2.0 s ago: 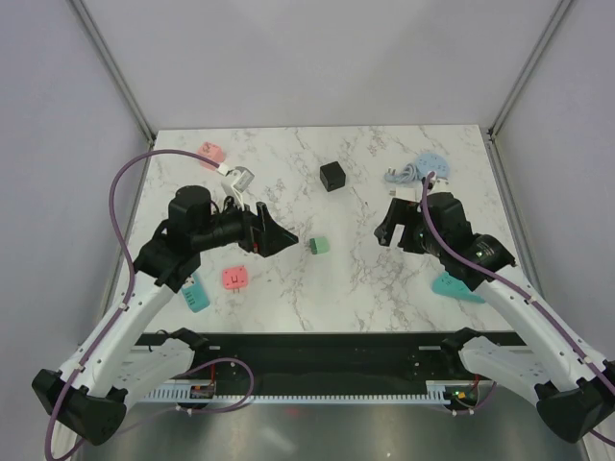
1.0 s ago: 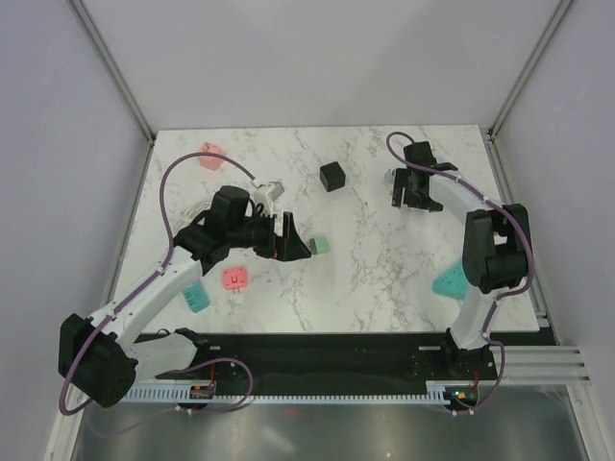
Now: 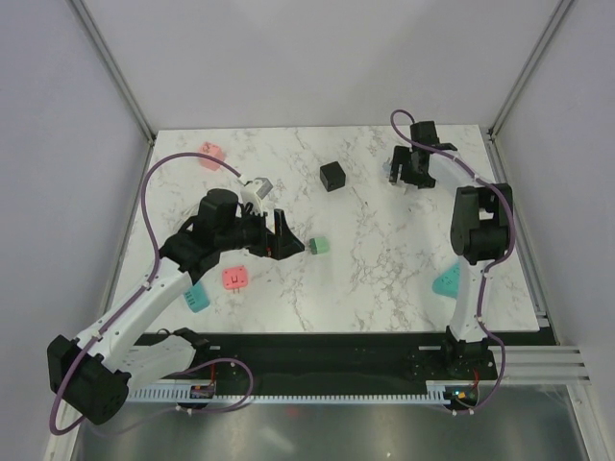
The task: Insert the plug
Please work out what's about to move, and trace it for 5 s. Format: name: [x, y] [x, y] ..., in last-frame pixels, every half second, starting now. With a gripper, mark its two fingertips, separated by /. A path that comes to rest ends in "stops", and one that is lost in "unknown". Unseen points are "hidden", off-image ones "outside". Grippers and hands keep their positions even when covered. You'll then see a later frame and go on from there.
white charger plug: [405, 194] [405, 194] [405, 194] [391, 208] [371, 233] [361, 236] [355, 244] [352, 243] stops
robot's left gripper: [280, 240]/[303, 246] [280, 241]/[303, 247] [280, 241]/[303, 248] [283, 239]/[303, 246] [291, 224]/[308, 251] [327, 225]/[339, 262] [343, 224]/[354, 261] [346, 226]/[356, 260] [351, 237]/[357, 260] [340, 230]/[349, 253] [343, 230]/[349, 257]
robot's right gripper: [395, 183]/[420, 186] [386, 180]/[409, 191] [388, 176]/[407, 190] [382, 197]/[400, 203] [364, 236]/[382, 235] [355, 241]/[369, 241] [352, 248]/[365, 249] [351, 248]/[363, 249] [351, 250]/[366, 250] [355, 247]/[365, 247] [360, 237]/[356, 240]

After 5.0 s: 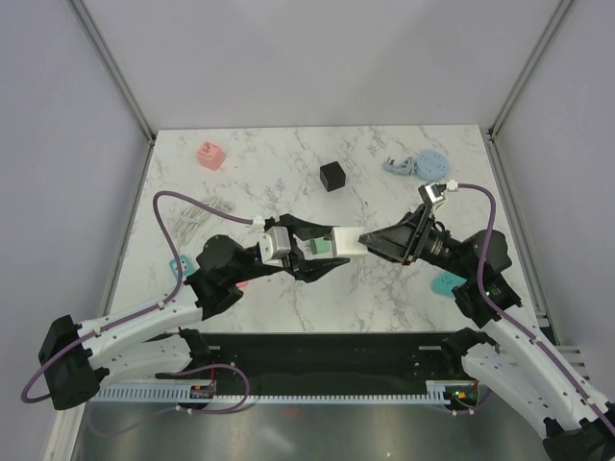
white charger plug: [348, 242] [351, 242] [352, 240] [415, 234] [462, 261] [468, 260] [464, 249] [449, 204] [436, 169] stops
robot's left gripper: [343, 230]/[349, 257] [345, 230]/[351, 257] [325, 227]/[339, 263] [302, 233]/[322, 262] [279, 249]/[301, 276] [279, 251]/[301, 278] [278, 251]/[299, 277] [278, 252]/[300, 278] [275, 249]/[299, 274] stops
robot's right gripper: [360, 237]/[356, 240] [357, 239]/[354, 241] [350, 233]/[350, 235] [407, 216]/[417, 223] [468, 253]/[478, 261] [474, 250]/[483, 257] [471, 249]/[481, 256] [442, 171]/[452, 175] [438, 158]/[448, 161] [436, 153]/[445, 157] [436, 159]/[446, 163]

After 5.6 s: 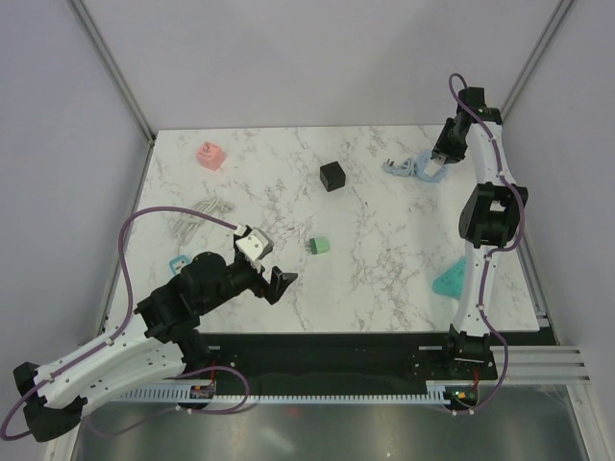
white charger plug: [433, 167] [433, 167] [433, 167] [432, 168] [431, 170] [431, 169] [431, 167] [435, 174] [440, 183] [443, 188] [443, 188]
round blue power strip with cord: [422, 167] [422, 167] [422, 167] [422, 168] [422, 168] [422, 167] [422, 166] [423, 176] [425, 189] [426, 197] [425, 196]
robot's right gripper: [435, 158]/[444, 162] [435, 158]/[444, 162] [435, 159]/[444, 163] [435, 162]/[444, 167] [433, 162]/[442, 166] [432, 161]/[441, 164] [432, 158]/[442, 161] [434, 163]/[444, 163] [440, 178]/[450, 175] [438, 191]/[447, 187] [439, 195]/[448, 191]

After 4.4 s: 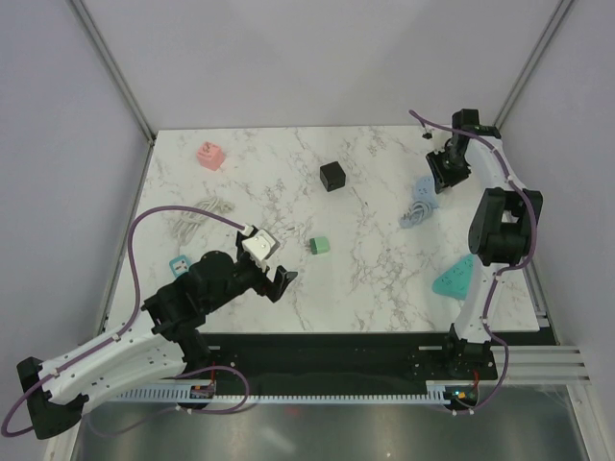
small green plug: [319, 246] [319, 246] [319, 246] [319, 246] [319, 246] [319, 246] hidden hidden hidden [320, 245] [337, 224]
robot's left gripper: [272, 248]/[296, 272] [272, 247]/[296, 271] [271, 247]/[296, 271] [272, 248]/[297, 270] [262, 245]/[292, 249] [252, 236]/[284, 240] [309, 223]/[326, 249] [321, 223]/[329, 249] [317, 232]/[323, 253] [314, 241]/[317, 252] [332, 221]/[337, 235]
robot's right gripper: [438, 191]/[447, 187] [439, 194]/[448, 190] [436, 189]/[445, 186] [428, 189]/[449, 182] [382, 171]/[412, 166] [352, 218]/[383, 216] [374, 203]/[404, 213] [387, 195]/[414, 204] [385, 195]/[413, 204] [388, 198]/[415, 209] [371, 209]/[391, 215]

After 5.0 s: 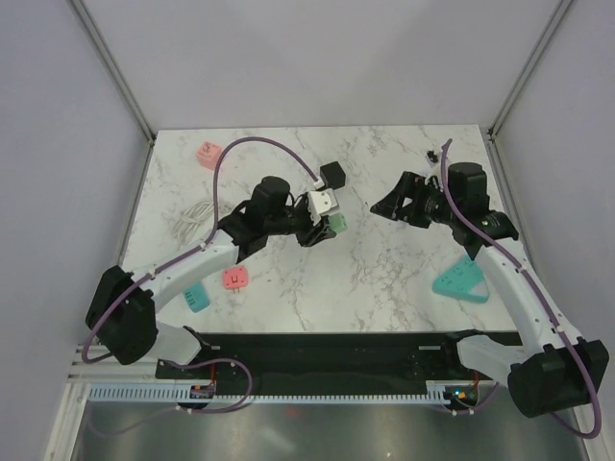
small green plug: [336, 224] [344, 234] [342, 235] [370, 184] [410, 164] [425, 162] [429, 165] stops
robot's left gripper: [331, 221]/[335, 234] [339, 230]/[343, 244] [338, 228]/[342, 243] [318, 216]/[338, 243] [281, 216]/[313, 222] [274, 218]/[307, 218] stops
robot's right gripper: [373, 208]/[394, 213] [346, 226]/[361, 229] [340, 231]/[344, 231] [370, 177]/[378, 181] [420, 152]/[426, 157] [430, 158]/[435, 165] [428, 163]/[433, 170] stops

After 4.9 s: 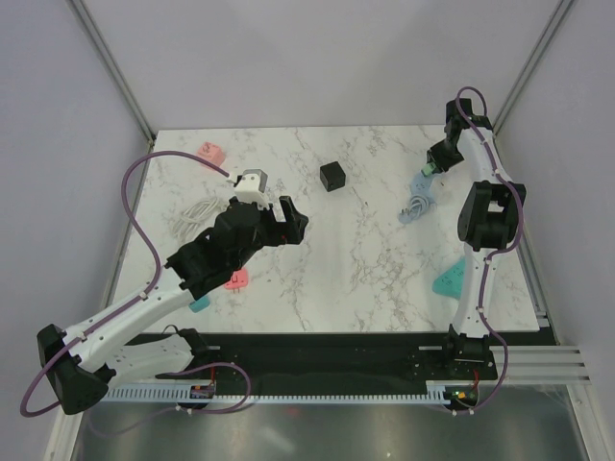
small green plug: [429, 169] [428, 170] [428, 170] [423, 169] [420, 167] [419, 166] stops
robot's left gripper: [273, 217]/[306, 217] [273, 217]/[306, 217] [273, 217]/[306, 218] [275, 218]/[308, 219] [274, 218]/[307, 219] [275, 219]/[308, 220] [274, 218]/[308, 221] [275, 218]/[308, 221] [272, 217]/[306, 220] [261, 213]/[296, 214] [228, 240]/[258, 228]
robot's right gripper: [431, 166]/[435, 173] [431, 168]/[435, 174] [430, 168]/[435, 174] [423, 167]/[428, 173] [421, 166]/[427, 171] [414, 162]/[424, 172] [412, 147]/[427, 162] [427, 145]/[427, 145] [421, 155]/[421, 155] [413, 144]/[424, 152] [367, 204]/[395, 213]

